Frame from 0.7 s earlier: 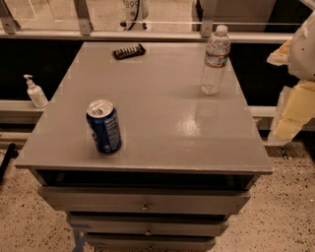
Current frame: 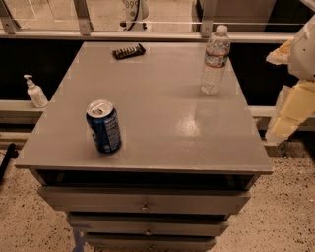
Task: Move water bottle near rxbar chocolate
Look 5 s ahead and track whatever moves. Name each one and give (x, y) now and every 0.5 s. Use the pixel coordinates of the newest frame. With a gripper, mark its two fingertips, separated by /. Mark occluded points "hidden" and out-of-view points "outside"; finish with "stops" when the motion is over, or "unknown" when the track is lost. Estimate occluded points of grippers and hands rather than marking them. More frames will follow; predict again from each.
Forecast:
clear plastic water bottle: (215, 62) (215, 62) (215, 62) (215, 62) (215, 62) (216, 61) (215, 58) (214, 55) (213, 52) (204, 37) (191, 30)
robot gripper: (269, 140)/(268, 59) (253, 123)/(261, 53) (237, 106)/(254, 46) (222, 91)/(247, 41) (210, 80)/(240, 39) (209, 71)/(228, 50) (208, 65)/(224, 52) (207, 63)/(223, 49) (206, 60)/(221, 47) (198, 46)/(212, 33) (186, 39)/(199, 26)

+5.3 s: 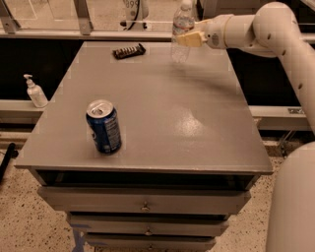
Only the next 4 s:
clear plastic water bottle: (183, 31) (170, 34) (161, 34) (156, 33) (154, 33) (154, 32) (155, 31) stops
robot gripper: (177, 40)/(189, 28) (164, 40)/(175, 28) (156, 39)/(167, 27) (150, 38)/(161, 26) (149, 38)/(160, 26) (148, 37)/(159, 26) (149, 38)/(161, 26) (151, 42)/(165, 26) (154, 49)/(170, 27)

